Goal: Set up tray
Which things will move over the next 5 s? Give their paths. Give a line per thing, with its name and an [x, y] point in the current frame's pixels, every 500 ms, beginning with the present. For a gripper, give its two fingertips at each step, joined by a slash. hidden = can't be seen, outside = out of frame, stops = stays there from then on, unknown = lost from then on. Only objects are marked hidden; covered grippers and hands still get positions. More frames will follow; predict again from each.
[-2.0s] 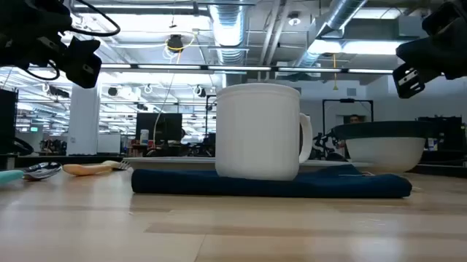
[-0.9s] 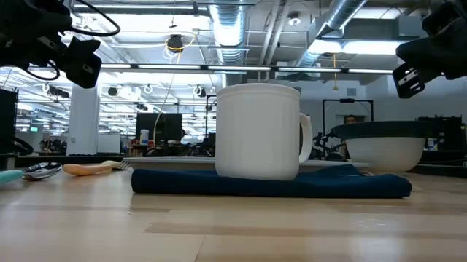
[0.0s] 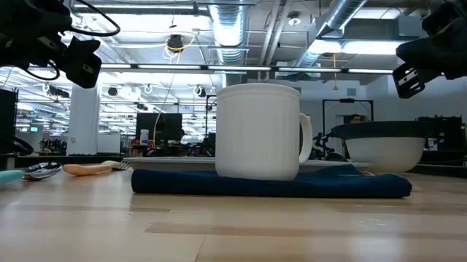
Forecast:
robot's left gripper: [96, 44]/[71, 24] [96, 44]/[71, 24] [97, 44]/[71, 24] [96, 44]/[71, 24] [96, 44]/[71, 24] [96, 44]/[71, 24] [99, 43]/[74, 28] [99, 41]/[74, 27] [105, 46]/[83, 30] [115, 54]/[100, 42] [113, 27]/[96, 15]
robot's right gripper: [399, 52]/[397, 53] [399, 52]/[397, 53] [399, 52]/[397, 53] [399, 52]/[397, 53] [399, 52]/[397, 53] [399, 52]/[397, 53] [399, 52]/[397, 53] [398, 44]/[397, 45] [398, 35]/[396, 36] outside outside

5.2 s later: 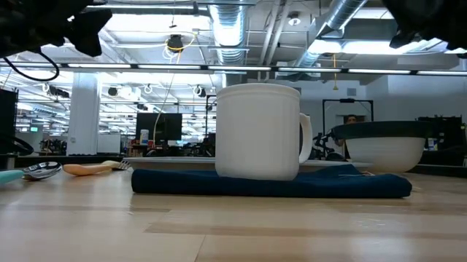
white mug: [260, 132] [260, 132] [260, 132] [260, 132] [260, 132] [260, 132] [260, 132] [260, 132] [257, 131] [254, 120] [244, 92]
robot's left gripper: [113, 13]/[96, 1] [167, 27]/[155, 20] [223, 37]/[213, 27] [253, 67]/[251, 51] [240, 87]/[242, 75] [246, 102]/[249, 90] [248, 96]/[247, 83] [249, 118]/[249, 106] [245, 119]/[244, 113] [248, 115]/[248, 115] [244, 74]/[244, 74]
robot's right gripper: outside [364, 16]/[364, 16] [355, 40]/[354, 40] [355, 43]/[355, 43] [355, 45]/[355, 46] stops

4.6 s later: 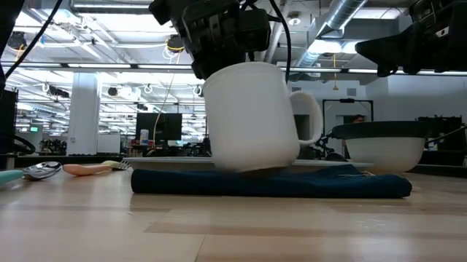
white mug: [254, 117] [242, 85] [212, 116] [188, 141] [186, 146] stops
robot's left gripper: [250, 111]/[250, 111] [236, 78]/[236, 78] [192, 118]/[192, 118] [184, 133]/[184, 133] [180, 138]/[180, 138] [179, 138]/[182, 138] [175, 129]/[180, 129] [202, 95]/[207, 92] [218, 94]/[213, 87] [239, 72]/[236, 67] [243, 67]/[241, 64]
robot's right gripper: [355, 48]/[355, 48] [355, 48]/[355, 48] [355, 48]/[355, 48] [355, 48]/[355, 48] [355, 48]/[355, 48] [355, 48]/[354, 48] [355, 49]/[354, 50] [355, 51]/[354, 51] [350, 59]/[350, 59] [346, 88]/[346, 88] [359, 88]/[358, 89]

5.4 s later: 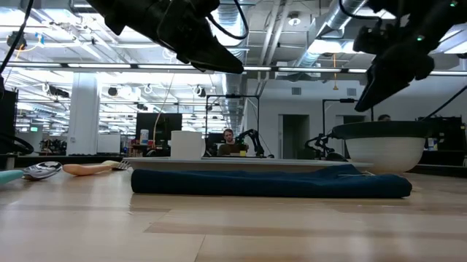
dark green plate: [382, 132] [382, 132] [382, 132] [382, 132] [382, 132] [382, 132] [382, 132] [381, 132] [380, 129] [373, 117] [338, 98]
robot's right gripper: [358, 111]/[357, 111] [362, 118]/[361, 115] [362, 124]/[361, 119] [362, 124]/[362, 121] [363, 125]/[362, 121] [363, 125]/[363, 122] [364, 131]/[364, 127] [368, 143]/[367, 138] [366, 135]/[365, 132] [362, 119]/[362, 119] [338, 91]/[338, 91]

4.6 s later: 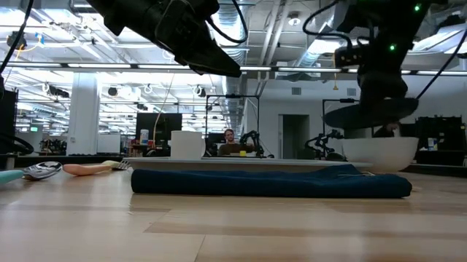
dark green plate: [371, 114] [330, 94] [316, 74] [304, 62] [303, 59] [300, 59] [268, 82] [229, 110] [200, 133] [209, 132] [210, 136]
robot's left gripper: [240, 73]/[238, 69] [245, 64]/[245, 64] [249, 56]/[245, 65] [250, 53]/[246, 62] [250, 53]/[246, 61] [245, 64]/[244, 65] [243, 68]/[242, 70] [207, 108]/[206, 109] [189, 131]/[188, 131] [198, 129]/[198, 129] [196, 133]/[196, 133]
robot's right gripper: [359, 115]/[359, 115] [337, 84]/[337, 84] [337, 56]/[337, 56] [328, 45]/[328, 45] [329, 44]/[329, 44] [329, 43]/[326, 43] [333, 38]/[316, 41] [332, 42]/[313, 43] stops

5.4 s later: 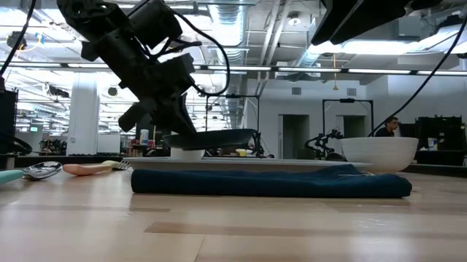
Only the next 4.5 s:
dark green plate: [209, 140] [209, 141] [211, 148] [213, 155] [215, 159] stops
robot's left gripper: [195, 136]/[195, 136] [194, 137]/[194, 138] [204, 154]/[203, 154] [204, 154]/[203, 155] [202, 154]/[200, 158] [208, 147]/[205, 153] [214, 101]/[211, 101] [226, 68]/[222, 63] [209, 62]/[205, 57] [206, 64]/[203, 59]
robot's right gripper: [330, 43]/[313, 45] [331, 43]/[313, 45] [332, 45]/[315, 46] [332, 44]/[315, 47] [332, 44]/[315, 47] [334, 47]/[317, 48] [328, 63]/[317, 62] [338, 106]/[337, 106] [366, 114]/[365, 115] [376, 112]/[370, 115]

